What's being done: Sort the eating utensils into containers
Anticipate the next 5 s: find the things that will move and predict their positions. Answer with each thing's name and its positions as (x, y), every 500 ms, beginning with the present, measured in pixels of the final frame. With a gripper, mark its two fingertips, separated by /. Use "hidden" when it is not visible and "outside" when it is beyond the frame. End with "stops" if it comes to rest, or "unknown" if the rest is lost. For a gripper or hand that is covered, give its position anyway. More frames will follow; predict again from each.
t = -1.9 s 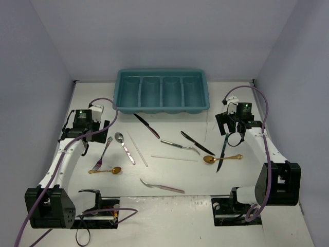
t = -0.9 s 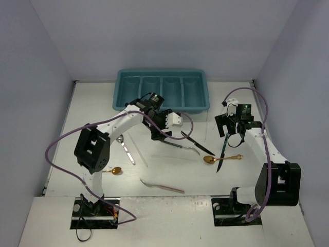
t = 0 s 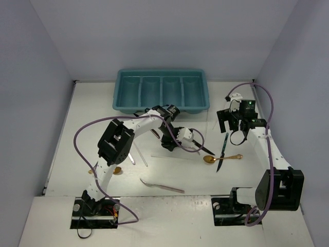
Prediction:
teal-handled fork: (180, 147) (177, 143) (135, 106) (113, 84) (126, 90) (131, 93) stops
pink-handled fork: (162, 187) (162, 187) (162, 187) (162, 187) (162, 187) (162, 187) (162, 187) (162, 187) (162, 187) (161, 184) (165, 135)
robot's left gripper: (174, 144)/(172, 151) (170, 148)/(169, 150) (146, 99)/(147, 101) (111, 86)/(113, 86) (126, 90)/(127, 90) (128, 93)/(136, 93) (122, 77)/(137, 76) (67, 66)/(87, 57) (71, 78)/(90, 69) stops
robot's right gripper: (221, 127)/(240, 121) (222, 126)/(241, 121) (219, 124)/(238, 120) (219, 124)/(237, 120) (220, 124)/(238, 120) (220, 124)/(238, 119) (198, 129)/(211, 117) (160, 179)/(162, 163) (162, 189)/(163, 175) (161, 189)/(162, 182) (148, 140)/(148, 139)

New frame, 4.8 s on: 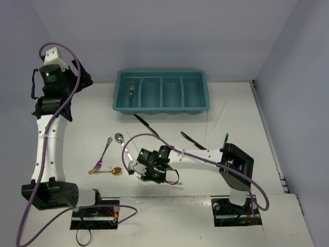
pink-handled fork: (158, 180) (173, 85) (164, 88) (157, 86) (155, 90) (149, 87) (134, 82) (125, 89) (131, 93) stops
robot's left gripper: (70, 83)/(89, 75) (103, 77)/(118, 74) (152, 103)/(162, 105) (161, 107)/(167, 108) (159, 101)/(163, 102) (156, 98)/(157, 98) (126, 88)/(128, 88) (125, 93)/(126, 93) (123, 94)/(132, 94) (117, 82)/(129, 83) (91, 131)/(104, 131)
robot's right gripper: (158, 181)/(158, 179) (170, 86)/(171, 85) (161, 84)/(162, 84) (154, 84)/(155, 84) (153, 88)/(154, 89) (153, 87)/(156, 90) (192, 80)/(197, 85) (197, 91)/(207, 93) (204, 99)/(216, 99) (208, 101)/(221, 99) (207, 108)/(220, 105)

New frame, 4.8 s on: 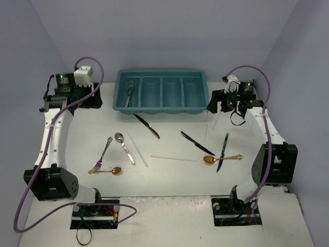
iridescent purple fork: (103, 154) (103, 154) (103, 154) (103, 154) (106, 153) (120, 147) (135, 140) (140, 148) (144, 156) (144, 156) (141, 154)
robot's left gripper: (90, 102)/(103, 103) (91, 147)/(103, 147) (98, 150)/(107, 150) (101, 152)/(107, 152) (105, 152)/(106, 152) (103, 129)/(104, 129) (136, 135)/(137, 135) (146, 148)/(147, 148) (147, 152)/(148, 152) (144, 152)/(152, 153) (108, 119)/(121, 117)
robot's right gripper: (207, 108)/(220, 105) (207, 108)/(220, 105) (204, 109)/(218, 105) (204, 108)/(218, 104) (203, 107)/(217, 103) (195, 109)/(208, 101) (174, 123)/(172, 105) (164, 138)/(155, 129) (156, 141)/(149, 136) (149, 141)/(148, 140) (152, 142)/(151, 141)

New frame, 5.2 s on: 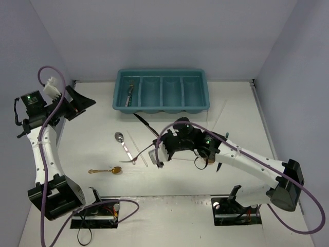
iridescent purple fork: (140, 153) (145, 91) (134, 98) (131, 99) (127, 91) (122, 82) (124, 92) (128, 93) stops
robot's left gripper: (86, 110)/(96, 102) (96, 105)/(102, 99) (133, 102)/(137, 102) (136, 100)/(137, 100) (136, 93)/(137, 93) (123, 86)/(124, 86) (124, 93)/(127, 92) (118, 79)/(130, 80) (102, 140)/(108, 151) (99, 163)/(101, 175) (103, 162)/(104, 172)
robot's right gripper: (153, 142)/(153, 141) (148, 110)/(148, 109) (134, 113)/(134, 113) (131, 117)/(132, 117) (142, 101)/(145, 101) (187, 93)/(197, 89) (190, 100)/(201, 95) (179, 110)/(190, 103) (180, 114)/(192, 105) stops

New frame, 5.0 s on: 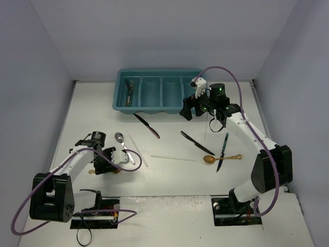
small gold spoon: (105, 171) (107, 158) (112, 134) (146, 87) (145, 86) (150, 91) stops
robot's left gripper: (103, 162)/(104, 172) (105, 161)/(105, 162) (117, 130)/(118, 132) (147, 88)/(148, 88) (144, 85)/(145, 85) (141, 91)/(153, 89) (119, 109)/(134, 104) (119, 151)/(132, 145) (123, 151)/(135, 145) (122, 153)/(132, 148) (122, 151)/(124, 150)
robot's right gripper: (180, 113)/(192, 105) (180, 113)/(192, 105) (181, 112)/(193, 104) (196, 100)/(210, 97) (196, 103)/(210, 100) stops

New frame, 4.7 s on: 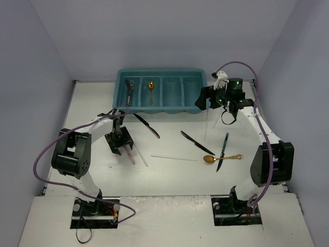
pink-handled silver spoon: (125, 148) (117, 152) (125, 108) (148, 82) (152, 85) (151, 92) stops
large gold spoon: (223, 158) (223, 158) (223, 158) (223, 158) (223, 158) (223, 158) (223, 158) (223, 158) (223, 158) (223, 158) (211, 130)
robot's left gripper: (120, 154)/(130, 149) (116, 153)/(118, 152) (107, 120)/(109, 119) (150, 81)/(152, 81) (150, 85)/(152, 85) (146, 83)/(157, 84) (134, 68)/(147, 69) (125, 83)/(139, 82) (120, 83)/(134, 80) (118, 86)/(131, 83) (100, 87)/(111, 79)
robot's right gripper: (196, 104)/(209, 100) (196, 104)/(209, 100) (201, 107)/(215, 99) (216, 125)/(226, 111) (229, 135)/(235, 120) (239, 150)/(238, 142) (237, 157)/(235, 150) (228, 160)/(226, 154) (226, 164)/(224, 157) (225, 159)/(225, 157) (219, 135)/(219, 134)

